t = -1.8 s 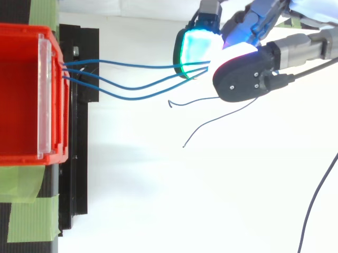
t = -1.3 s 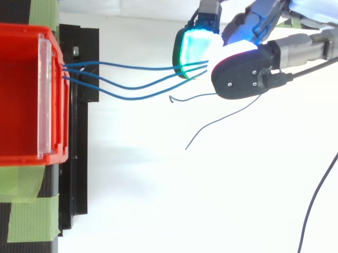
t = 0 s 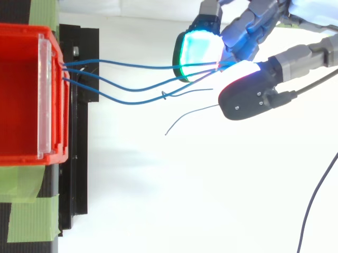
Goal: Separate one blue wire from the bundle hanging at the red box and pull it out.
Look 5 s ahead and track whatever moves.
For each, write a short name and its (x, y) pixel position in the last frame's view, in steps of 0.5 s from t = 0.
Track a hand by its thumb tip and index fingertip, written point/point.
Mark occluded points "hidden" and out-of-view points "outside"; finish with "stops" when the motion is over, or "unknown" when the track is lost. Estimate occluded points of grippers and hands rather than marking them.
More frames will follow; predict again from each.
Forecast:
robot hand: (220, 93)/(197, 72) (219, 84)/(197, 72) (218, 77)/(197, 73) (217, 77)/(197, 72) (217, 79)/(196, 71) (218, 84)/(194, 70) (218, 89)/(192, 68) (219, 89)/(191, 68) (219, 85)/(191, 68) (216, 81)/(192, 69) (215, 76)/(193, 70)

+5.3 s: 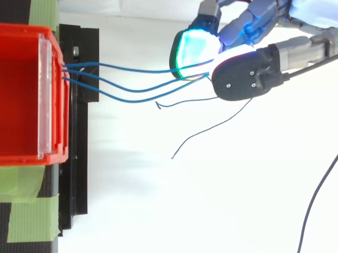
blue wire: (176, 78) (175, 77) (173, 75) (170, 72) (171, 72) (177, 74) (180, 77) (181, 78) (183, 80) (182, 82) (176, 82)
blue wire with hooked end: (167, 84) (167, 85) (167, 87) (164, 90) (166, 92) (172, 93) (176, 97) (177, 102) (179, 104) (164, 116) (122, 144)
blue wire: (162, 93) (162, 94) (162, 97) (161, 97) (161, 97) (164, 96) (167, 95) (168, 96) (168, 96) (165, 98) (155, 102)
robot hand: (214, 74)/(193, 70) (214, 75)/(193, 70) (216, 79)/(193, 70) (216, 85)/(191, 68) (218, 86)/(190, 68) (219, 81)/(192, 71) (219, 79)/(195, 72) (219, 75)/(197, 73) (218, 71)/(199, 73) stops

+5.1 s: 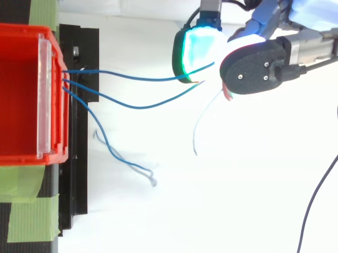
blue wire: (174, 82) (182, 90) (161, 95) (161, 106) (161, 116) (162, 121) (164, 124) (161, 125) (161, 124) (162, 123) (165, 124)
blue wire with hooked end: (114, 149) (105, 136) (110, 146) (108, 143) (105, 140) (101, 142) (102, 146) stops
blue wire: (153, 102) (110, 125) (123, 124) (117, 126) (111, 129) (108, 133) (112, 135) (111, 137) stops
robot hand: (219, 69)/(198, 73) (218, 77)/(199, 80) (216, 89)/(199, 87) (218, 111)/(203, 109) (220, 133)/(207, 130) (224, 147)/(213, 143) (226, 151)/(214, 148) (223, 152)/(210, 147) (223, 150)/(209, 147) stops

